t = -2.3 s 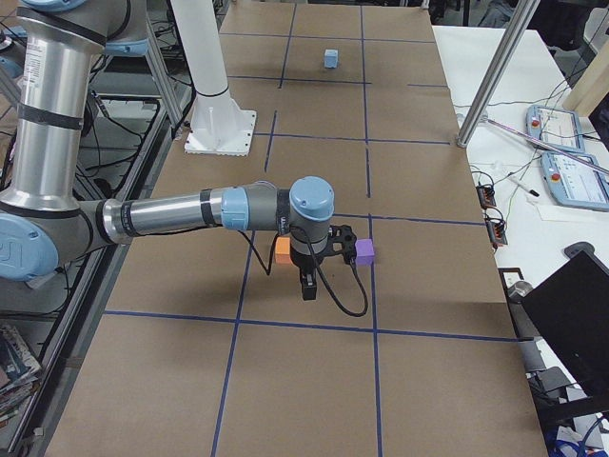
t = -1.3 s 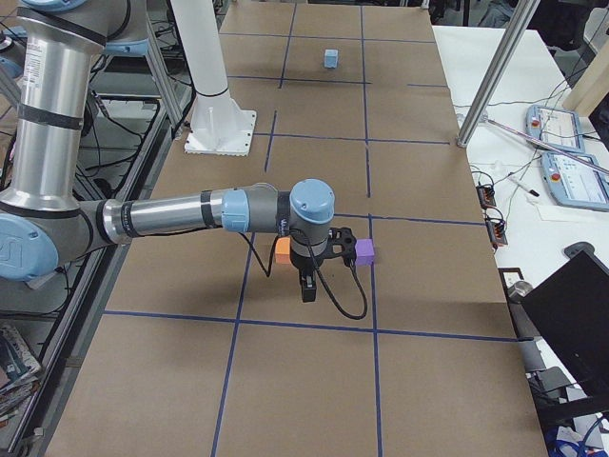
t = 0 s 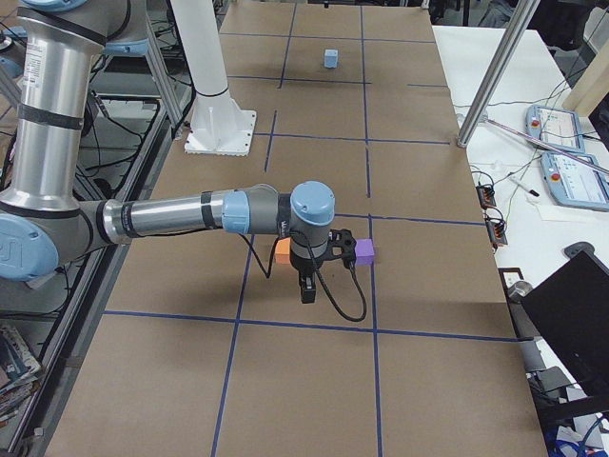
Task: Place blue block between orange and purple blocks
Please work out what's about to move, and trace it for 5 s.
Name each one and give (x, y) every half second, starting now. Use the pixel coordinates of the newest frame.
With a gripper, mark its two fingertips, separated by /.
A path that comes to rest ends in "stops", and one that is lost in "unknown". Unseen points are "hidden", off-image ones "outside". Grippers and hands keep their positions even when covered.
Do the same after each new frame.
light blue block: (330, 59) (330, 59) (331, 60) (334, 64) (337, 68) (336, 81) (329, 103) (327, 115) (327, 125) (326, 132) hidden
robot's left gripper: (328, 3)/(325, 10) (331, 28)/(330, 36) (330, 47)/(329, 57) (329, 55)/(328, 65) (332, 63)/(331, 69) (336, 82)/(335, 87) (326, 110)/(325, 117) (326, 127)/(325, 135) (325, 125)/(323, 138) (332, 107)/(330, 119) (341, 65)/(339, 74)
robot's right gripper: (302, 268)/(306, 300) (302, 267)/(306, 298) (302, 266)/(306, 298) (302, 265)/(306, 297) (302, 265)/(306, 296) (302, 264)/(306, 296) (302, 262)/(307, 293) (302, 259)/(307, 290) (303, 256)/(308, 286) (322, 225)/(328, 254) (339, 158)/(343, 181)

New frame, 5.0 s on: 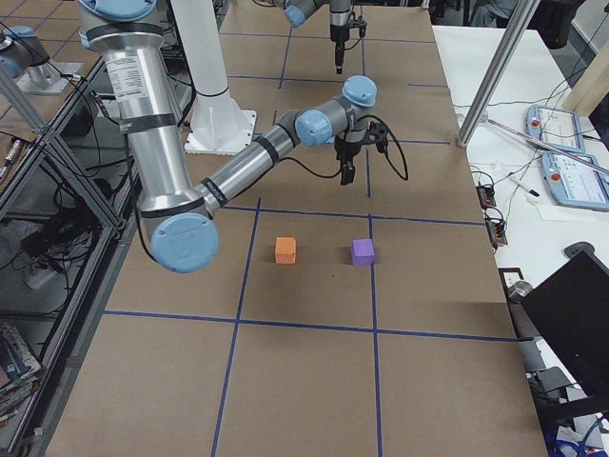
light blue block: hidden hidden (326, 132) (326, 132) (328, 132) (330, 132) (332, 145) (333, 182) (328, 222) (324, 244) (322, 248)
robot's left gripper: (340, 68)/(339, 77) (338, 38)/(334, 48) (329, 26)/(324, 35) stops
robot's right gripper: (339, 163)/(343, 186) (333, 122)/(333, 140) (338, 109)/(337, 124) (337, 119)/(337, 133) (329, 125)/(330, 138) (327, 128)/(327, 138) (335, 137)/(335, 146) (334, 172)/(334, 183) (327, 220)/(328, 233) (323, 240)/(323, 253) (322, 243)/(323, 256)

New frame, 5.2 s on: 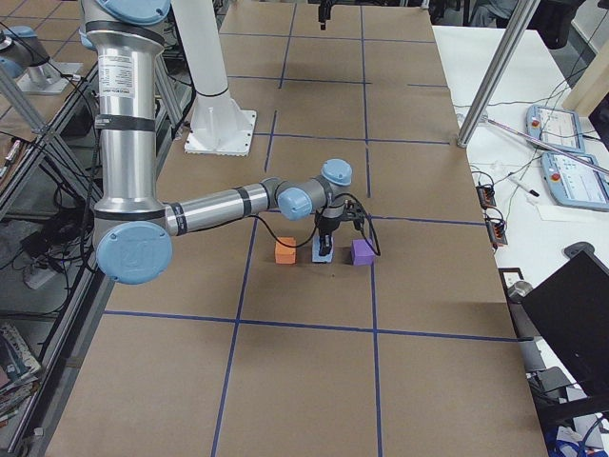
robot's left gripper: (327, 23)/(323, 33) (327, 23)/(323, 32) (327, 23)/(323, 32) (327, 23)/(322, 32) (333, 14)/(327, 24) (337, 1)/(331, 9) outside outside outside stops
robot's right gripper: (321, 243)/(322, 256) (320, 245)/(321, 257) (320, 240)/(322, 259) (329, 230)/(331, 253) (334, 238)/(337, 267) (328, 256)/(329, 289) (316, 272)/(318, 305) (287, 271)/(290, 303) (274, 270)/(279, 302) (280, 265)/(284, 298) (282, 275)/(284, 308)

